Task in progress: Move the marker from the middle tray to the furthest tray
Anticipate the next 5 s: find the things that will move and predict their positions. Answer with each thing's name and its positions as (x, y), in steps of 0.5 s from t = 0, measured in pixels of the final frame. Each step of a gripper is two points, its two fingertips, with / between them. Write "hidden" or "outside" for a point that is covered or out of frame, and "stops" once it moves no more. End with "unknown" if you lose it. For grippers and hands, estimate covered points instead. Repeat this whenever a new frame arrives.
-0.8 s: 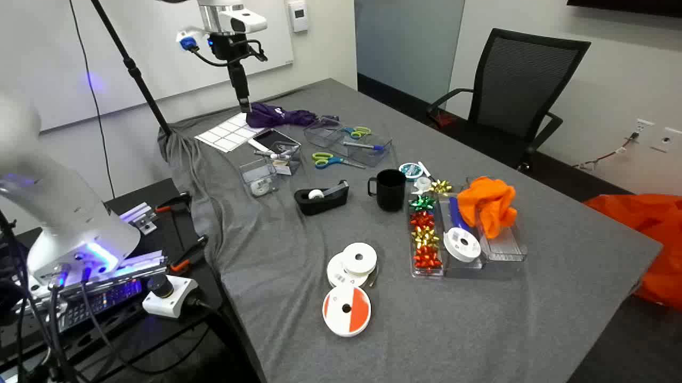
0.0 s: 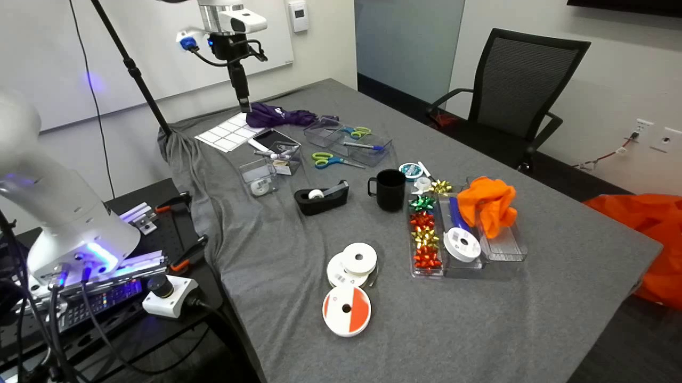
white and purple marker: (273, 155) (273, 155) (273, 155) (273, 155) (273, 155) (273, 155) (273, 155) (273, 155) (273, 155) (274, 155) (271, 141)
gripper: (248, 110)/(243, 99) (248, 110)/(243, 99) (250, 112)/(244, 102) (268, 121)/(254, 117) (284, 128)/(267, 125) (286, 130)/(268, 126) (289, 146)/(270, 140) (284, 160)/(265, 150) (279, 163)/(269, 157) (276, 162)/(273, 160) (269, 150)/(265, 148)

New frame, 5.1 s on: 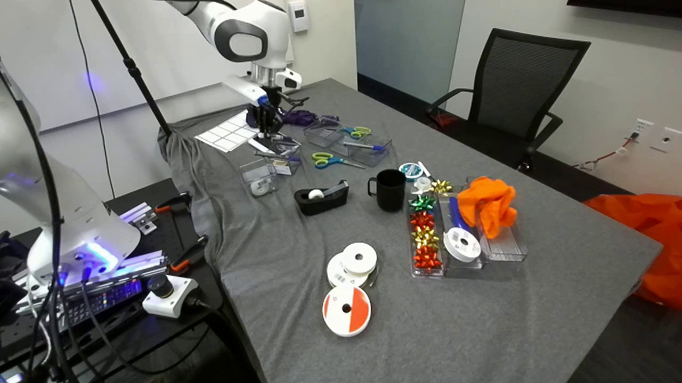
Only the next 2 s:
white and purple marker: (270, 136) (295, 111) (315, 117) (324, 125) (329, 134)
gripper: (268, 143)/(265, 140) (287, 116)/(285, 113) (312, 120)/(311, 117) (324, 129)/(324, 126) (323, 132)/(323, 129)

